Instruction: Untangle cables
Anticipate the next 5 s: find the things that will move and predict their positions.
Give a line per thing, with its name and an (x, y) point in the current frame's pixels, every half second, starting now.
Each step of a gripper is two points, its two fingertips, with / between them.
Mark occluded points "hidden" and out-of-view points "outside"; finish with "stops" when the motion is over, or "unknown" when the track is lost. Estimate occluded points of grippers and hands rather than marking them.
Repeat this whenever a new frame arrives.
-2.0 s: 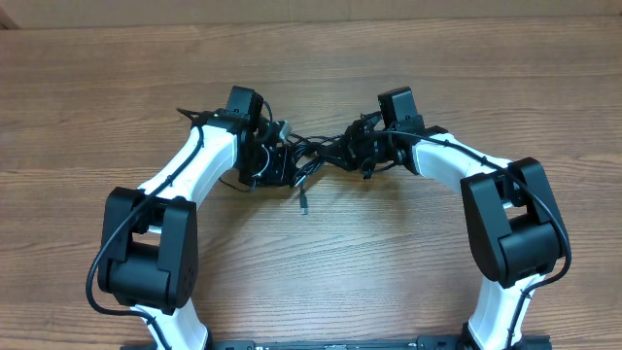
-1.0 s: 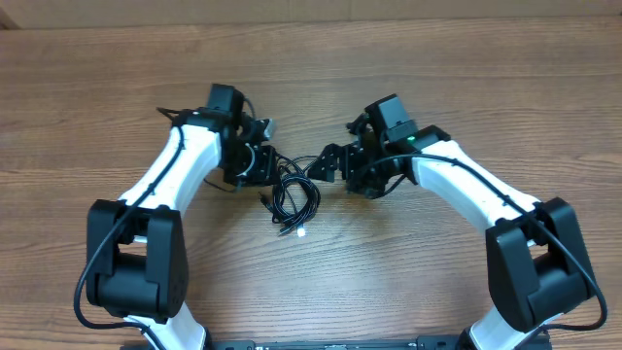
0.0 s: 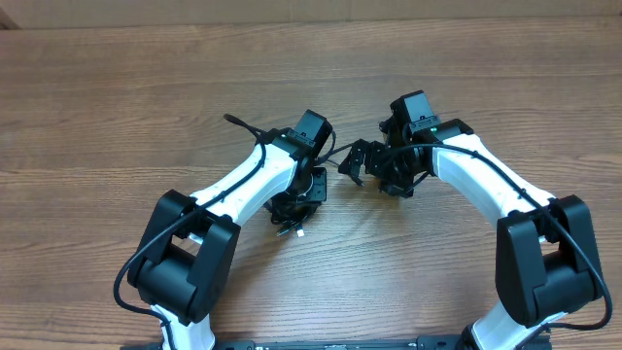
tangled black cable bundle: (299, 193) (294, 173) (294, 139) (306, 141) (308, 139) (320, 157) (335, 180) (341, 210) stops
robot's left gripper: (302, 199)/(312, 199) (297, 170)/(297, 170) (283, 139)/(283, 139) (288, 134)/(288, 134) (300, 135)/(300, 135) (316, 144)/(316, 144) (295, 157)/(295, 157) (291, 177)/(312, 179) (318, 201)/(335, 204) (298, 196)/(322, 196) (309, 183)/(330, 183)
robot's right gripper: (344, 170)/(378, 187) (344, 159)/(371, 176) (344, 144)/(358, 161) (318, 129)/(333, 149) (319, 109)/(325, 127) (322, 118)/(322, 119) (340, 155)/(340, 155) (342, 180)/(343, 180) (344, 171)/(355, 179) (351, 149)/(390, 172) (365, 162)/(406, 183)

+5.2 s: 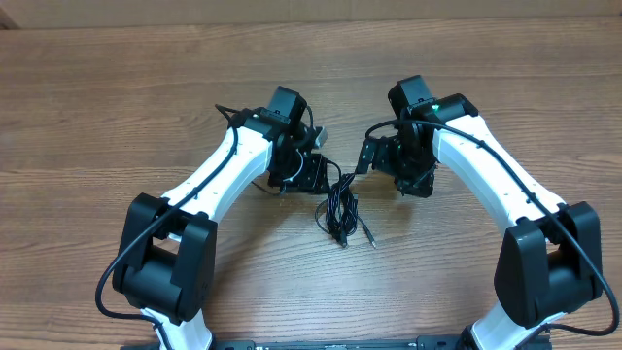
tangled black cable bundle: (342, 207) (336, 205) (330, 202) stops
robot's left gripper: (312, 190)/(327, 191) (291, 198)/(311, 196) (285, 194)/(305, 193) (284, 202)/(306, 201) (292, 215)/(294, 215) (281, 198)/(293, 199) (280, 217)/(294, 218) (282, 224)/(299, 223) (290, 239)/(303, 237) (289, 241)/(310, 236) (271, 227)/(286, 223)
robot's right gripper: (360, 174)/(402, 193) (346, 217)/(362, 221) (331, 221)/(333, 221) (335, 213)/(338, 213) (341, 206)/(346, 207) (345, 205)/(350, 206) stops

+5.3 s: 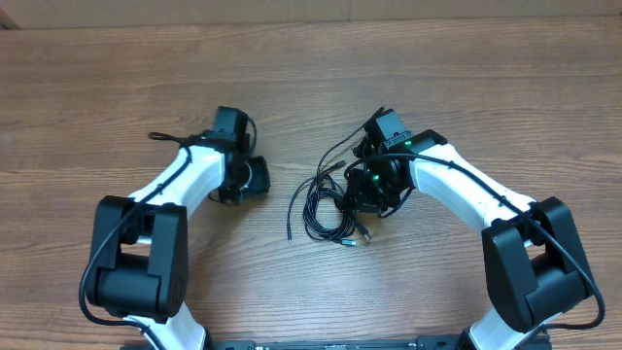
tangled black cable bundle: (328, 200) (328, 200) (328, 200) (328, 200) (328, 199) (328, 199) (326, 197) (326, 196) (329, 197) (340, 181) (352, 160)
robot's left gripper: (253, 191)/(266, 187) (253, 200)/(276, 196) (276, 208)/(293, 209) (274, 210)/(290, 210) (278, 209)/(294, 209) (290, 194)/(293, 194) (301, 123)/(311, 125) (295, 179)/(313, 180) (305, 207)/(318, 206) (292, 185)/(293, 185) (322, 113)/(322, 114)
robot's right gripper: (345, 207)/(353, 208) (345, 208)/(353, 209) (343, 208)/(356, 211) (340, 205)/(362, 210) (343, 202)/(372, 206) (356, 193)/(385, 200) (357, 194)/(385, 200) (354, 195)/(381, 202) (351, 196)/(378, 203) (354, 184)/(373, 189) (359, 166)/(378, 172)

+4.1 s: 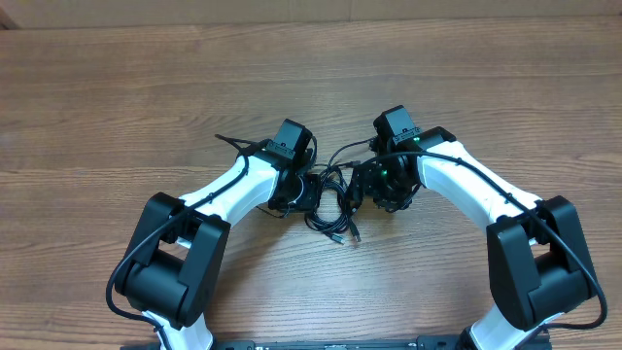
tangled black cable bundle: (329, 197) (342, 176) (355, 156) (304, 192) (281, 202) (317, 202) (330, 210) stops
robot's left gripper: (309, 206)/(315, 205) (292, 171)/(293, 171) (324, 122)/(324, 123) (287, 181)/(287, 181) (257, 194)/(258, 194) (295, 190)/(295, 190) (311, 197)/(311, 197) (312, 196)/(313, 197) (313, 196)/(313, 197) (313, 196)/(313, 197) (313, 188)/(316, 189)
robot's right gripper: (350, 196)/(377, 203) (357, 173)/(377, 179) (362, 168)/(381, 175) (377, 167)/(398, 178) (375, 141)/(394, 156) (357, 144)/(378, 161) (352, 154)/(362, 168) (354, 167)/(360, 178) (340, 171)/(347, 181) (360, 167)/(360, 167) (389, 178)/(389, 178)

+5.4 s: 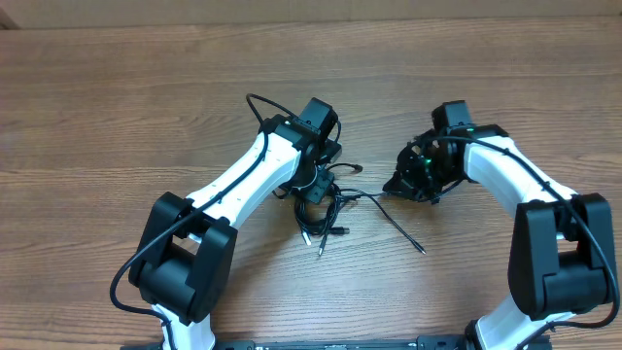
tangled black cable bundle: (328, 207) (317, 200) (319, 200) (321, 196) (322, 194) stops
robot's left gripper: (308, 192)/(310, 193) (301, 182)/(305, 184) (303, 183)/(303, 183) (303, 182)/(306, 183) (292, 181)/(305, 184) (290, 194)/(299, 196) (288, 195)/(298, 197) (291, 194)/(296, 194) (287, 196)/(298, 196) (287, 194)/(298, 195) (294, 197)/(296, 197)
robot's right gripper: (386, 190)/(386, 191) (362, 191)/(362, 191) (365, 188)/(369, 190) (368, 181)/(381, 188) (354, 170)/(367, 178) (340, 175)/(348, 180) (331, 174)/(343, 184) (329, 171)/(336, 178) (320, 169)/(326, 175) (320, 174)/(326, 180) (318, 174)/(322, 178)

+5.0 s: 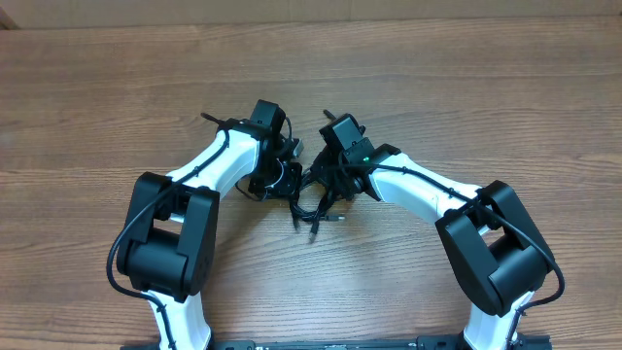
tangled black cable bundle: (319, 191) (319, 191) (321, 187) (323, 184) (325, 181) (327, 183) (328, 185) (328, 182) (325, 181) (316, 183) (307, 186)
robot's left gripper: (294, 197)/(296, 197) (294, 194)/(294, 194) (283, 183)/(283, 183) (278, 179)/(278, 179) (301, 184)/(301, 184) (312, 189)/(312, 189) (312, 185)/(312, 185) (311, 179)/(312, 179) (312, 179)/(312, 179) (314, 180)/(314, 180) (287, 185)/(287, 185)
robot's right gripper: (318, 174)/(322, 178) (320, 174)/(320, 174) (330, 161)/(330, 161) (352, 161)/(360, 167) (331, 162)/(341, 171) (346, 166)/(346, 166) (339, 174)/(344, 178) (321, 176)/(325, 179) (319, 171)/(324, 175) (330, 182)/(330, 182) (342, 181)/(342, 181)

